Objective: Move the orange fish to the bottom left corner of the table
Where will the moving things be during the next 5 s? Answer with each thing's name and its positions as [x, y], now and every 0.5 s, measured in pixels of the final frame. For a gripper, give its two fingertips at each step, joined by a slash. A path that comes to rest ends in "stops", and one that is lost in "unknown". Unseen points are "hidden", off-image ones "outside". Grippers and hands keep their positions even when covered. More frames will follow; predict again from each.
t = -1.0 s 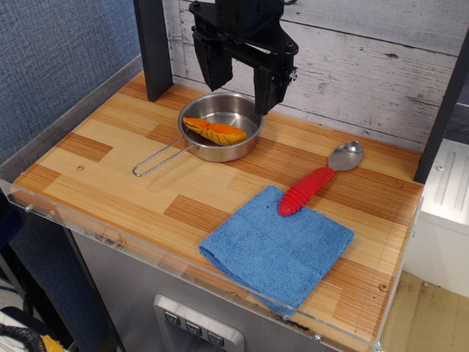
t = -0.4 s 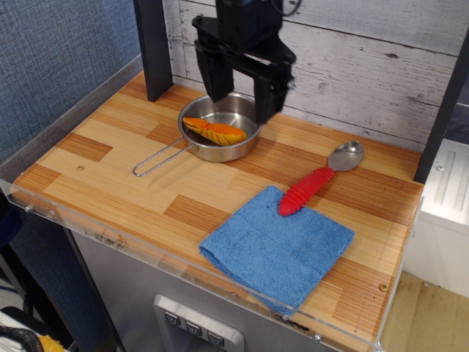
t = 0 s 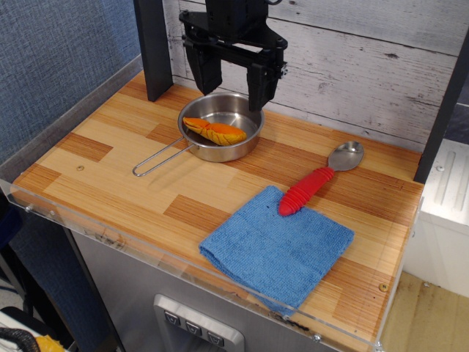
orange plush fish: [216, 132] [216, 132] [216, 132] [216, 132] [216, 132] [216, 132] [215, 133] [220, 132] [234, 120] [208, 78] [127, 81]
black robot gripper: [208, 93]/[256, 110] [226, 107]/[284, 101] [227, 122]/[279, 98] [202, 104]/[251, 83] [197, 109]/[243, 88] [195, 135]/[238, 116] [206, 146]/[241, 133] [214, 145]/[243, 134] [227, 132]/[253, 122] [200, 95]/[229, 81] [117, 101]/[149, 85]

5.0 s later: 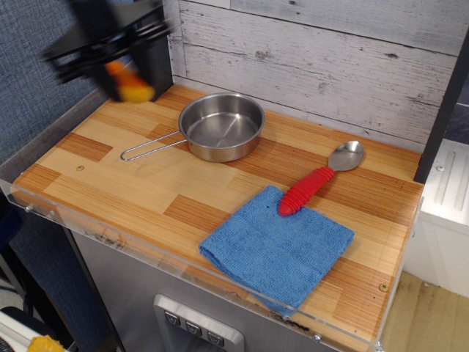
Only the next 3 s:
orange plush fish: [127, 81] [84, 119] [56, 154] [58, 165] [57, 169] [60, 171] [54, 173]
black robot gripper: [117, 101]/[149, 85] [75, 139]/[106, 124] [47, 174]/[78, 160] [47, 182]/[80, 168] [42, 184]/[92, 164] [46, 175]/[100, 154] [51, 122]/[107, 101]

